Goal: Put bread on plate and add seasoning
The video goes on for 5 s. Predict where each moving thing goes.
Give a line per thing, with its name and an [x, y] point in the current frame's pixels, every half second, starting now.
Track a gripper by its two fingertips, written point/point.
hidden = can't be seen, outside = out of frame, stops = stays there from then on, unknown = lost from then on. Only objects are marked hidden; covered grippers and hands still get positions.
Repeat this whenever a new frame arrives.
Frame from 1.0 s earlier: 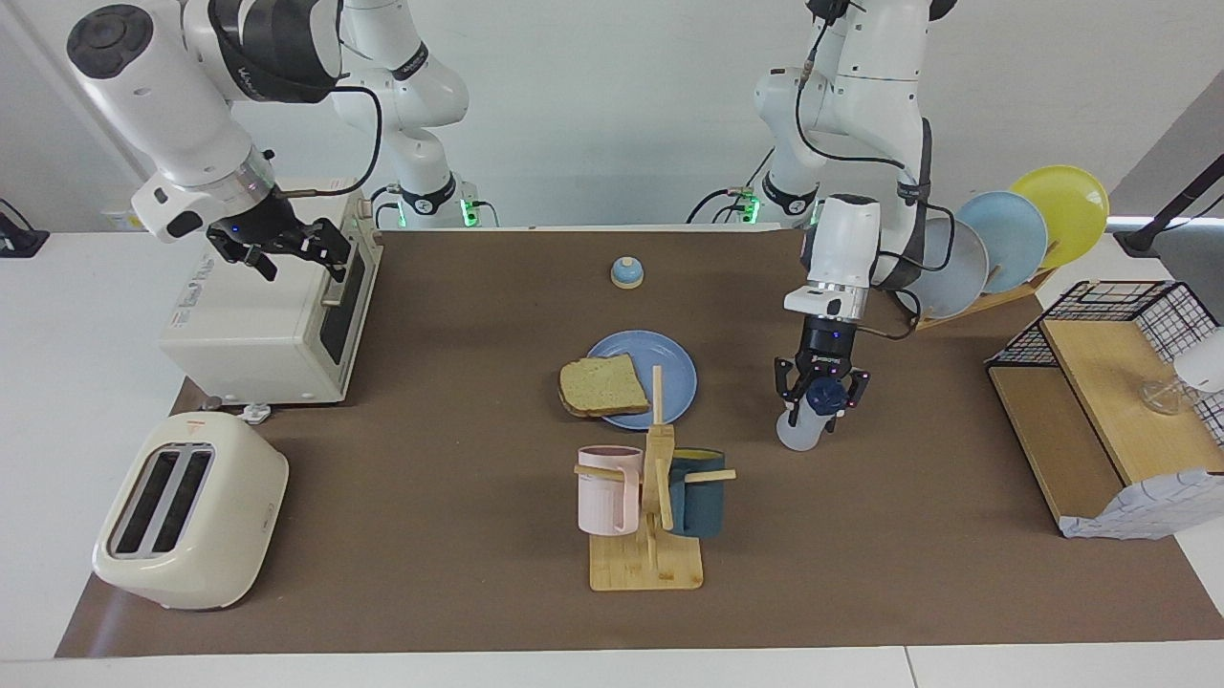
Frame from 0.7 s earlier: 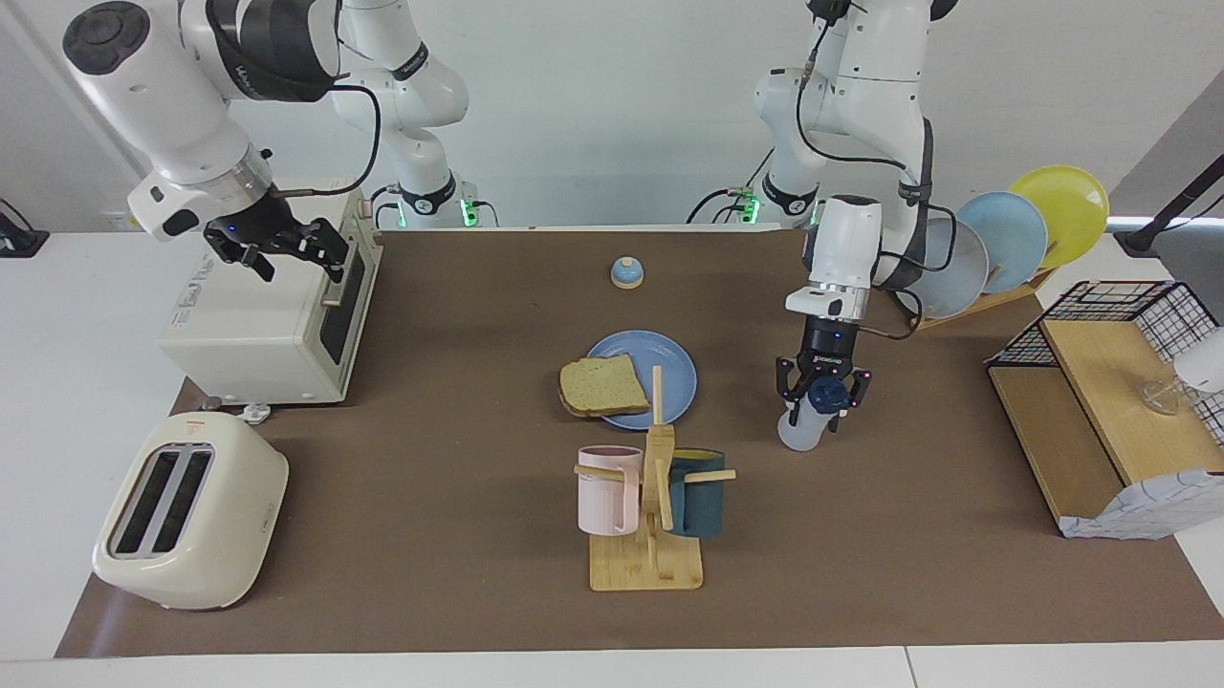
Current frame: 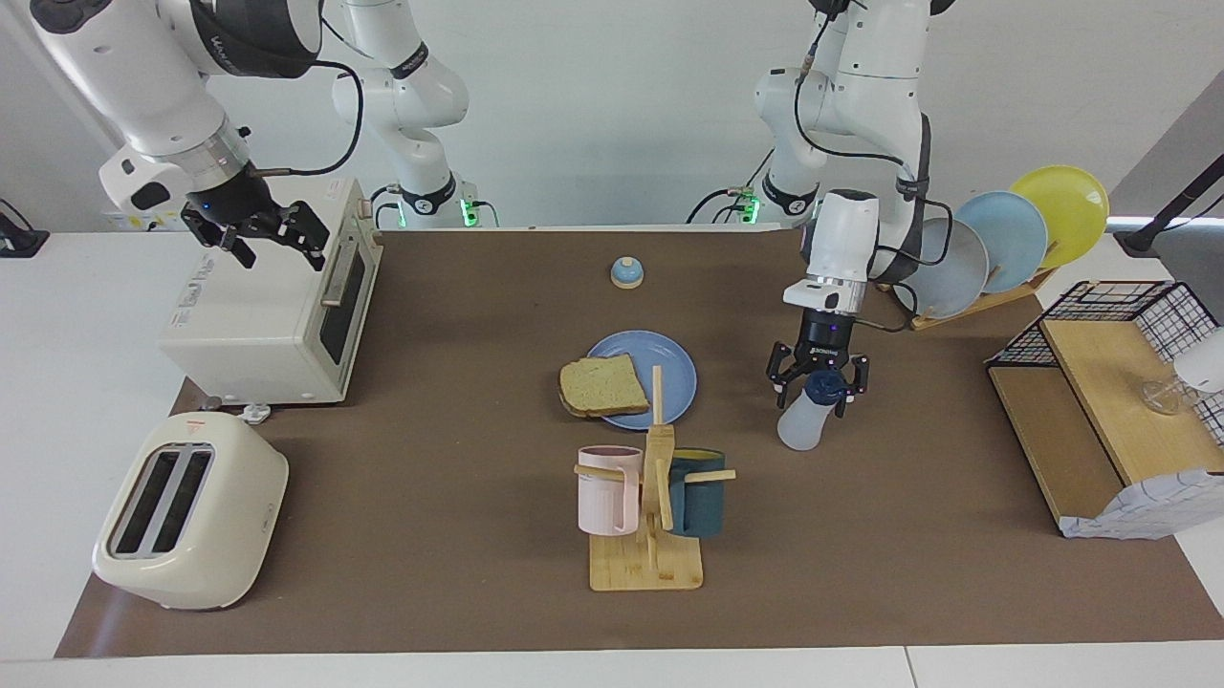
robot's left gripper: [786, 409]/[840, 416] [779, 370]/[831, 378] [718, 347]/[768, 361] [695, 347]/[744, 362] [694, 358]/[748, 367] [707, 354]/[766, 359] [776, 343]/[839, 342] [886, 334]/[955, 336] [909, 318]/[976, 320] [905, 273]/[970, 274] [894, 261]/[958, 260]

